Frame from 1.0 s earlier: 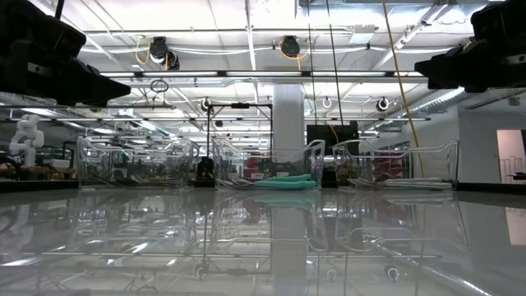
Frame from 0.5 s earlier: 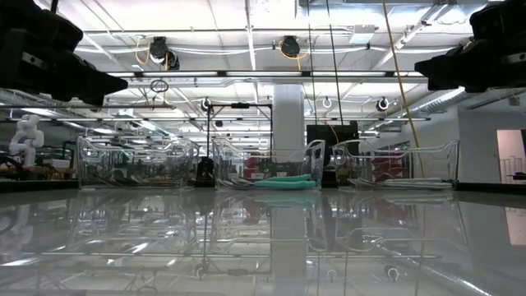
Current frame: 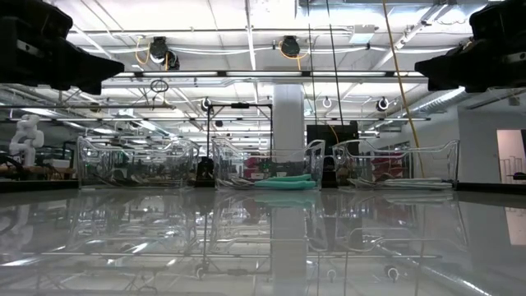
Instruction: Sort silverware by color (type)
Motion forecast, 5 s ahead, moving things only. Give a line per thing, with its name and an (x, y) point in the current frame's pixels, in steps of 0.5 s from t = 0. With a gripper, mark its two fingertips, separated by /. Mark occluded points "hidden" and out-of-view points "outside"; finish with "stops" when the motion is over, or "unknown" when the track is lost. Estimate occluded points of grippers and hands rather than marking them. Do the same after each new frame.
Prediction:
robot's left gripper: (124, 71)/(124, 71) (121, 70)/(121, 70) (120, 73)/(120, 73) (119, 68)/(119, 68) (122, 67)/(122, 67) (120, 73)/(120, 73) (121, 82)/(121, 82) (109, 73)/(109, 73) (114, 71)/(114, 71) stops

